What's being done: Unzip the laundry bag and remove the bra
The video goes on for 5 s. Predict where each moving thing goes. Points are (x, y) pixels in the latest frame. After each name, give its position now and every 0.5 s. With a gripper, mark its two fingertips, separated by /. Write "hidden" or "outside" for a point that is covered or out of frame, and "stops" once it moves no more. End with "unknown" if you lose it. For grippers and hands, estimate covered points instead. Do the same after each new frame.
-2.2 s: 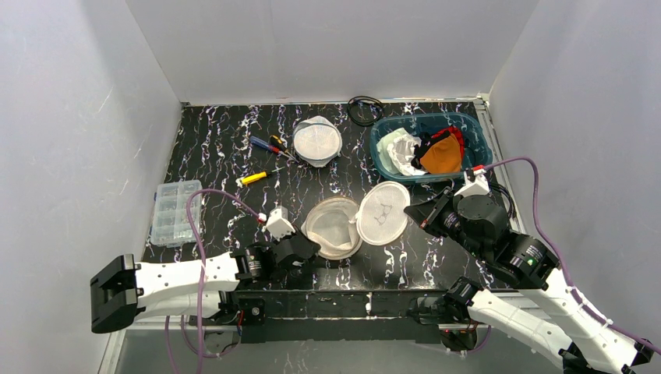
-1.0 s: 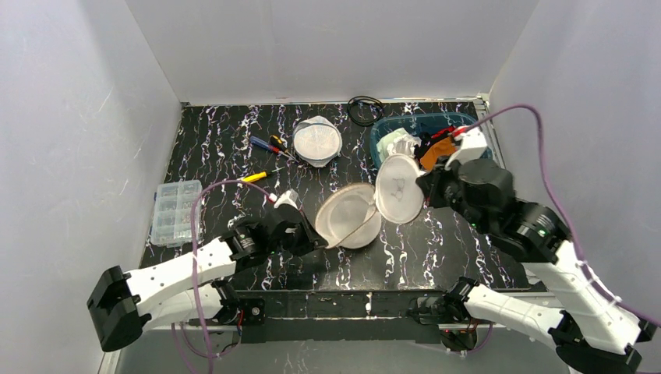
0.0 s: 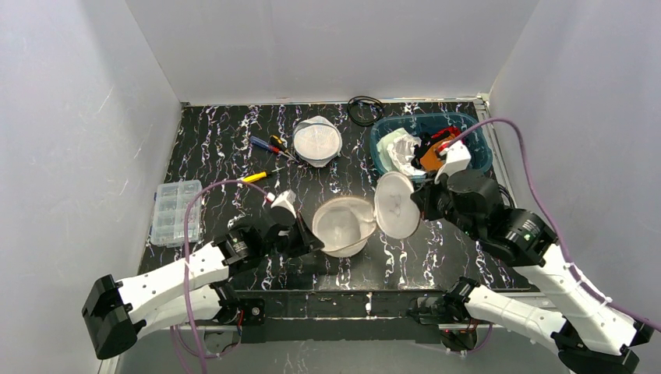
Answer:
round beige mesh laundry bag: (365, 216) (362, 225) (358, 225) (358, 227) (355, 227) (344, 210) (346, 212) (345, 224) (337, 231) (331, 235) (325, 238)
robot's left gripper: (322, 244)/(323, 243) (309, 246)/(327, 242) (284, 227)/(314, 231) (302, 217)/(328, 226) (310, 223)/(315, 225) (304, 209)/(306, 209) (295, 240)/(297, 239) (318, 223)/(320, 223) (318, 232)/(319, 232) (300, 236)/(309, 235) (296, 246)/(299, 246)
robot's right gripper: (412, 194)/(412, 194) (404, 207)/(404, 207) (394, 201)/(394, 201) (391, 205)/(391, 205) (389, 209)/(389, 209) (388, 170)/(388, 170) (392, 189)/(392, 189) (386, 179)/(386, 179) (355, 203)/(355, 203) (348, 207)/(348, 207) (329, 217)/(331, 216)

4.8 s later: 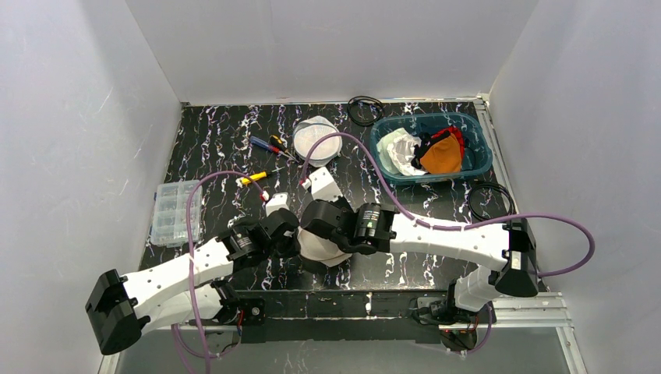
robot's left gripper: (296, 246)/(300, 245) (295, 246)/(299, 246) (286, 247)/(299, 245) (291, 251)/(308, 243) (286, 256)/(296, 250) (290, 257)/(297, 253) (293, 253)/(298, 251) (295, 251)/(298, 249) (296, 251)/(300, 249) (277, 255)/(295, 245) (285, 234)/(308, 233)
robot's right gripper: (335, 214)/(335, 214) (317, 226)/(326, 220) (340, 226)/(357, 218) (328, 233)/(335, 228) (310, 249)/(320, 235) (314, 246)/(318, 240) (313, 243)/(313, 243) (317, 247)/(317, 247) (314, 257)/(314, 256) (312, 268)/(324, 242) (330, 256)/(353, 239)

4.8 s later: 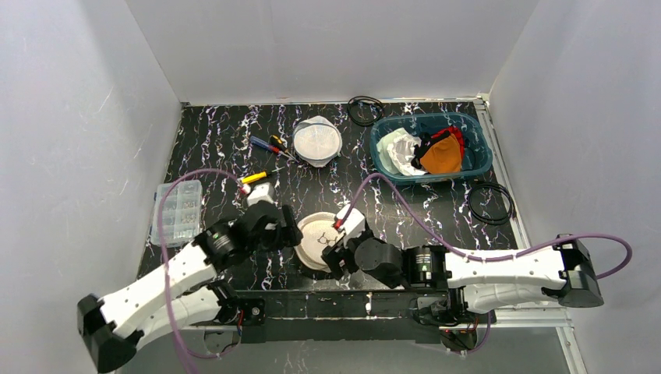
round beige mesh laundry bag: (323, 242) (324, 242) (323, 244) (317, 249) (318, 248) (318, 247) (316, 248) (320, 252) (322, 256) stops
robot's left gripper: (277, 239)/(301, 234) (287, 237)/(308, 237) (295, 246)/(300, 247) (288, 252)/(290, 252) (292, 256)/(293, 256) (295, 257)/(296, 256) (284, 260)/(296, 255) (280, 240)/(290, 238) (288, 242)/(292, 241) (292, 245)/(294, 244) (274, 251)/(293, 246)
robot's right gripper: (322, 256)/(343, 235) (339, 258)/(362, 244) (344, 257)/(367, 245) (346, 255)/(368, 247) (331, 255)/(347, 254) (327, 254)/(342, 255) (334, 254)/(336, 254) (338, 256)/(340, 256) (341, 261)/(343, 261) (336, 259)/(337, 259) (332, 261)/(339, 262)

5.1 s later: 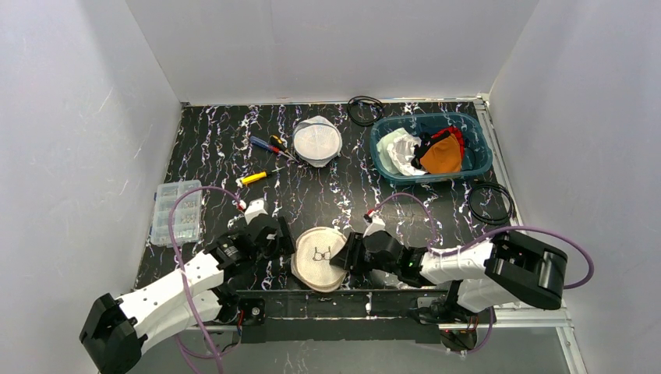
robot's left gripper: (269, 250)/(295, 243) (261, 248)/(290, 241) (285, 244)/(307, 240) (317, 239)/(323, 239) (318, 250)/(320, 250) (313, 257)/(315, 257) (312, 254)/(314, 254) (304, 248)/(310, 248) (305, 254)/(310, 254) (282, 251)/(307, 251) (287, 252)/(309, 254)
robot's right gripper: (330, 260)/(341, 261) (333, 259)/(348, 260) (342, 253)/(361, 252) (336, 250)/(342, 246) (346, 255)/(351, 253) (351, 258)/(356, 257) (352, 261)/(358, 260) (347, 257)/(354, 254) (343, 264)/(350, 262) (352, 256)/(364, 252) (353, 260)/(365, 255)

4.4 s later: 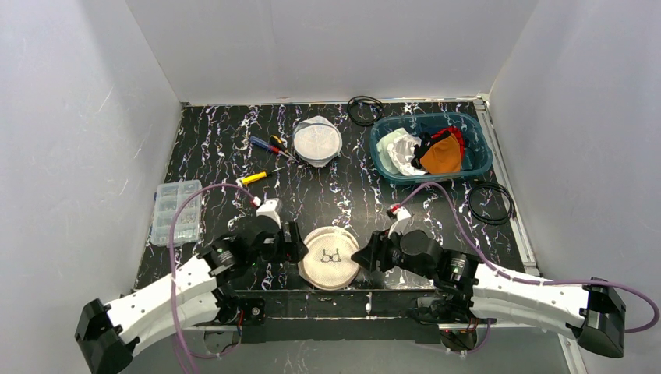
round beige mesh laundry bag: (329, 258) (329, 258) (329, 258) (329, 255) (330, 241) (332, 217) (329, 205) (326, 193) stops
robot's left gripper: (282, 250)/(307, 250) (286, 252)/(309, 255) (300, 252)/(309, 253) (305, 250)/(308, 250) (303, 240)/(306, 240) (306, 219)/(308, 218) (304, 203)/(306, 202) (303, 198)/(305, 197) (302, 199)/(305, 198) (289, 201)/(311, 190) (248, 201)/(276, 189)
robot's right gripper: (352, 256)/(364, 252) (353, 260)/(365, 255) (356, 261)/(366, 257) (357, 261)/(367, 257) (363, 259)/(373, 255) (367, 259)/(378, 256) (369, 255)/(382, 251) (369, 252)/(382, 248) (370, 252)/(384, 248) (363, 242)/(388, 232) (365, 205)/(391, 201)

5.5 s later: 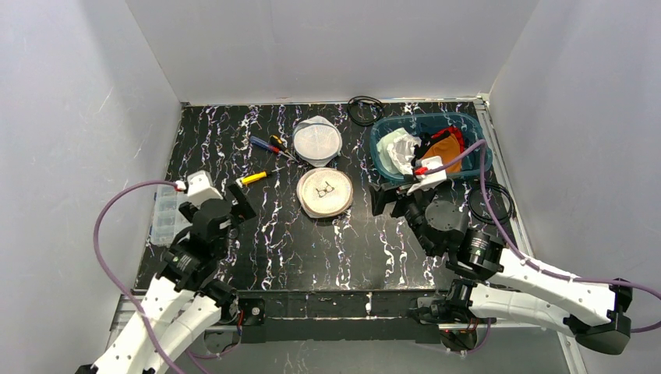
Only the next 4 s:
robot's left gripper: (214, 208)/(246, 195) (205, 216)/(235, 204) (221, 202)/(251, 199) (218, 193)/(248, 189) stops
robot's right gripper: (370, 183)/(403, 175) (381, 168)/(414, 163) (403, 178)/(435, 176) (401, 183)/(433, 182) (441, 188)/(471, 195) (438, 196)/(466, 202) (429, 191)/(457, 193) (435, 184)/(462, 188) (435, 184)/(462, 188)

